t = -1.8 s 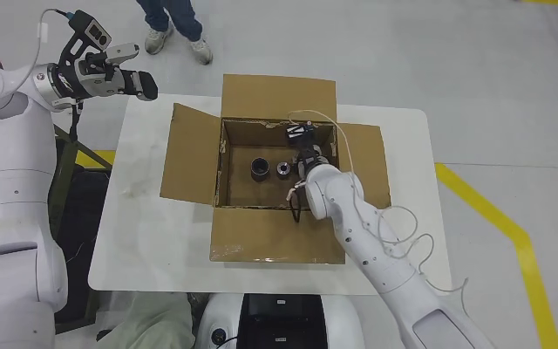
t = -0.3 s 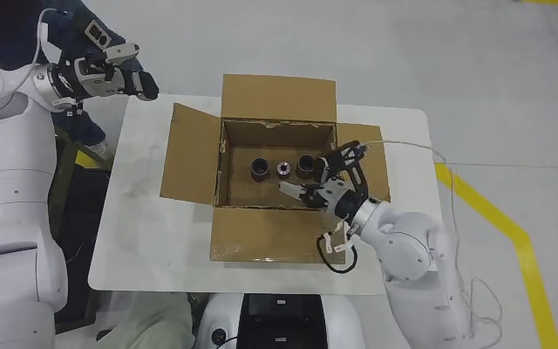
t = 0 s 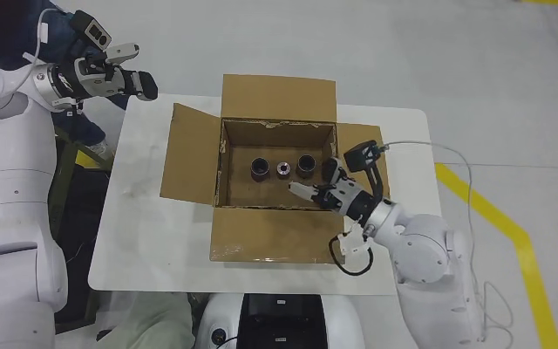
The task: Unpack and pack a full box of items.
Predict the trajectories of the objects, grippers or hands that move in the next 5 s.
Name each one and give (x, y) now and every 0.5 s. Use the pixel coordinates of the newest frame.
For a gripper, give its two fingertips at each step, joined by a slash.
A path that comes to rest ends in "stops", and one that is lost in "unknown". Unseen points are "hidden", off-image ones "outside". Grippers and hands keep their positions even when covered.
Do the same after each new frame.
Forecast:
robot's right gripper: (288, 188)/(325, 164) (291, 186)/(327, 162) (300, 183)/(327, 165) (388, 171)/(374, 170) (410, 162)/(398, 172) (395, 163)/(387, 178) (395, 174)/(375, 183) (348, 178)/(343, 176) (303, 181)/(323, 177) (293, 183)/(319, 178) (293, 183)/(319, 178)

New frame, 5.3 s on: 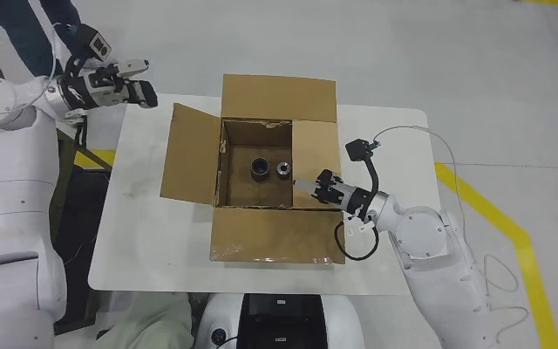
robot's left gripper: (161, 93)/(143, 61) (176, 115)/(171, 96) (196, 104)/(180, 79) (226, 109)/(218, 83) (241, 120)/(246, 103) (244, 121)/(257, 110) (243, 117)/(259, 110) (224, 83)/(231, 65) (206, 67)/(214, 49) stops
robot's right gripper: (293, 183)/(319, 178) (293, 183)/(319, 178) (293, 183)/(319, 178) (293, 183)/(319, 178) (293, 183)/(319, 178) (293, 183)/(319, 178) (293, 183)/(319, 178) (294, 185)/(317, 179) (323, 209)/(330, 211) (326, 210)/(332, 213) (347, 209)/(347, 221)

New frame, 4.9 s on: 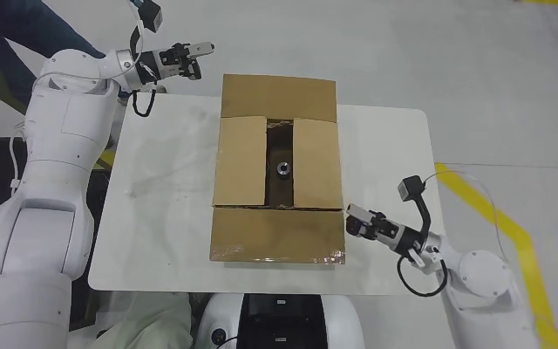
brown cardboard box: (278, 168) (278, 168) (278, 165) (279, 154) (279, 150) (279, 150) (279, 150) (279, 150) (280, 150) (280, 159) (280, 163)
robot's left gripper: (205, 66)/(211, 46) (205, 66)/(211, 46) (205, 66)/(211, 46) (205, 66)/(211, 46) (205, 66)/(212, 47) (202, 68)/(214, 49) (202, 80)/(220, 59) (219, 89)/(238, 68) (233, 83)/(242, 54) (239, 83)/(235, 50) (240, 105)/(234, 73)
robot's right gripper: (349, 208)/(348, 219) (342, 220)/(340, 235) (349, 232)/(332, 245) (343, 196)/(325, 209) (333, 176)/(325, 194) stops

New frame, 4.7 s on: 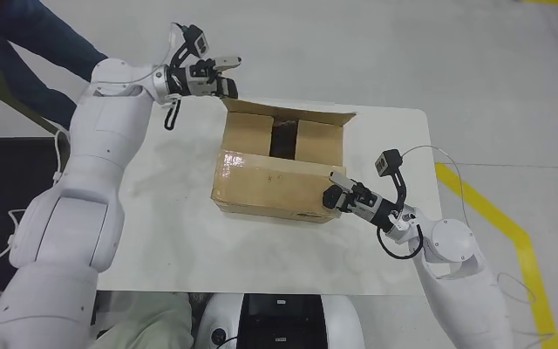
robot's left gripper: (242, 91)/(237, 58) (238, 116)/(235, 88) (233, 123)/(232, 98) (227, 117)/(223, 89) (199, 97)/(183, 69) (191, 94)/(184, 77) (190, 94)/(183, 77) (184, 102)/(175, 85) (176, 131)/(160, 118) stops
robot's right gripper: (332, 174)/(325, 193) (332, 174)/(325, 193) (346, 145)/(334, 168) (342, 128)/(335, 157) (336, 131)/(333, 161) stops

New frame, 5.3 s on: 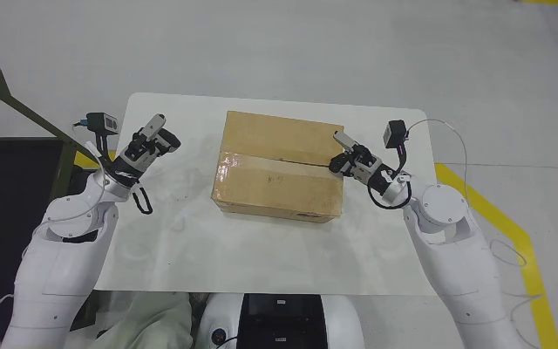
robot's left gripper: (177, 131)/(160, 118) (171, 127)/(150, 111) (187, 167)/(169, 155) (198, 175)/(190, 159) (195, 148)/(178, 127) (202, 141)/(179, 114) (206, 127)/(169, 102) (224, 126)/(187, 105) (245, 133)/(224, 119) (263, 141)/(265, 138) (273, 147)/(281, 160)

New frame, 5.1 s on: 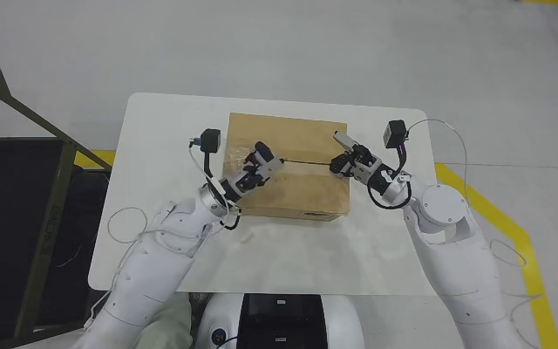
robot's left gripper: (273, 146)/(281, 163) (237, 126)/(238, 138) (182, 118)/(171, 116) (163, 118)/(153, 109) (158, 117)/(147, 106) (138, 110)/(122, 94) stops
robot's right gripper: (336, 131)/(333, 161) (336, 131)/(333, 161) (336, 131)/(333, 161) (336, 131)/(333, 161) (336, 131)/(333, 161) (330, 129)/(329, 158) (304, 114)/(303, 146) (297, 112)/(297, 146) (257, 117)/(267, 147) (210, 116)/(232, 149) (200, 114)/(226, 149)

